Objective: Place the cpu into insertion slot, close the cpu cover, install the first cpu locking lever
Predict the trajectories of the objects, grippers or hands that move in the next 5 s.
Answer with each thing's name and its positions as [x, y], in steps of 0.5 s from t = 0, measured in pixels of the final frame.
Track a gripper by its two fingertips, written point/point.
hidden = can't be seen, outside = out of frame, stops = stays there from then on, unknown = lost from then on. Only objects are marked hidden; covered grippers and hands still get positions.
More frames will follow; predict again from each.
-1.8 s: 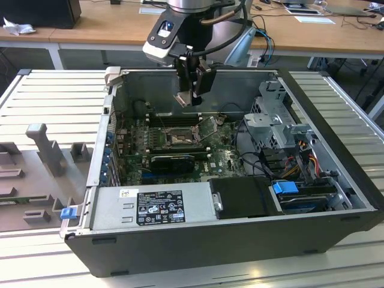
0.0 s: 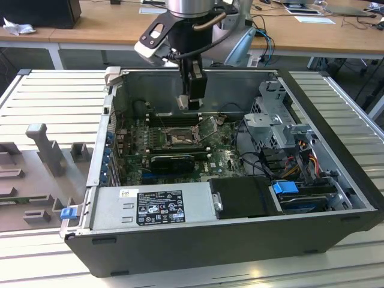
square silver CPU: [190, 102] [189, 105] [189, 107] [189, 110] [189, 112] [188, 115] [188, 118] [188, 119] [187, 121] [186, 124] [186, 126]
gripper: [193, 118]/[189, 105] [193, 122]/[190, 108] [193, 124]/[189, 110] [192, 126]/[189, 112] [192, 129]/[189, 115] [192, 131]/[189, 117] [192, 134]/[189, 120] [191, 136]/[188, 122] [190, 137]/[188, 124] [189, 141]/[186, 127] [188, 143]/[185, 129]

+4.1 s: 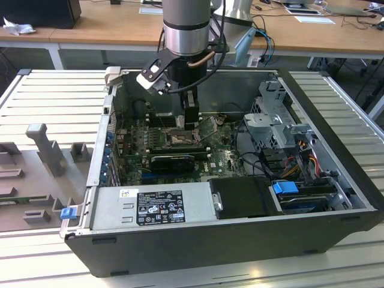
square silver CPU: [187, 122] [186, 125] [186, 127] [185, 128] [185, 129] [184, 131] [182, 134] stops
gripper: [190, 138]/[187, 125] [189, 141]/[186, 128] [188, 143]/[185, 130] [188, 144]/[185, 131] [187, 144]/[185, 131] [184, 148]/[182, 135] [183, 149]/[181, 136] stops

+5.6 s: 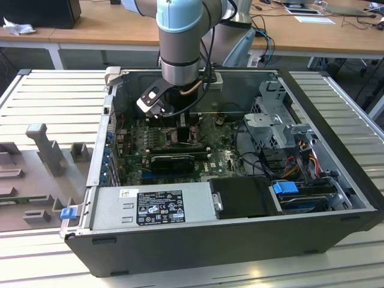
gripper: [183, 152]/[181, 138] [183, 151]/[181, 137] [183, 151]/[181, 137] [183, 149]/[181, 134] [183, 149]/[182, 136] [183, 145]/[182, 141] [183, 142]/[183, 142] [183, 141]/[183, 141] [183, 140]/[183, 139] [185, 139]/[185, 139] [186, 133]/[186, 132]

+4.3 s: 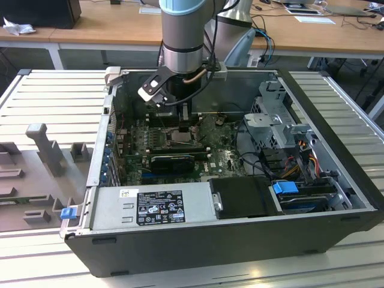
gripper: [184, 139]/[184, 139] [185, 138]/[185, 138] [186, 129]/[186, 129] [188, 125]/[188, 125] [193, 125]/[193, 125] [197, 124]/[197, 124] [198, 126]/[198, 125] [203, 125]/[203, 125] [211, 125]/[211, 125] [216, 125]/[216, 125] [223, 126]/[222, 126]

